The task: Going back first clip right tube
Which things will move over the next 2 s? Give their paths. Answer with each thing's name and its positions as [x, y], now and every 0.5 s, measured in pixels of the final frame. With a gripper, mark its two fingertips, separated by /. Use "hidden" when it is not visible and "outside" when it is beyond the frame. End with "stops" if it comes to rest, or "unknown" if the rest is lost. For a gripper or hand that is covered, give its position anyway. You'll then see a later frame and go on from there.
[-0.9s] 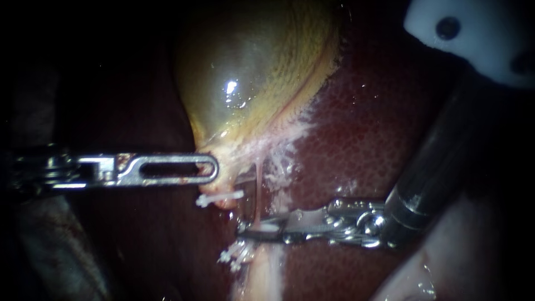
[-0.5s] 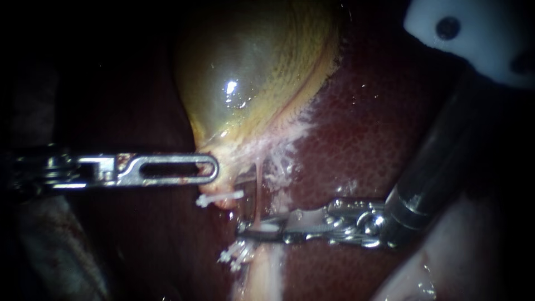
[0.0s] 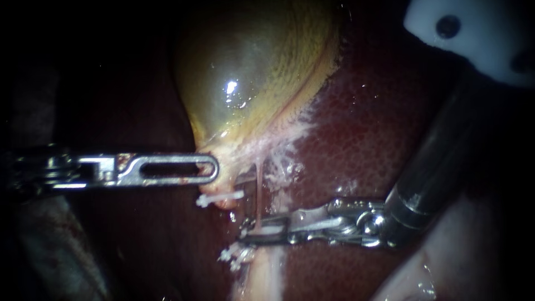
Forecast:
right gripper: [248, 221]/[242, 240] [253, 215]/[247, 243] [274, 193]/[270, 227] [297, 178]/[292, 215] [319, 162]/[314, 202]

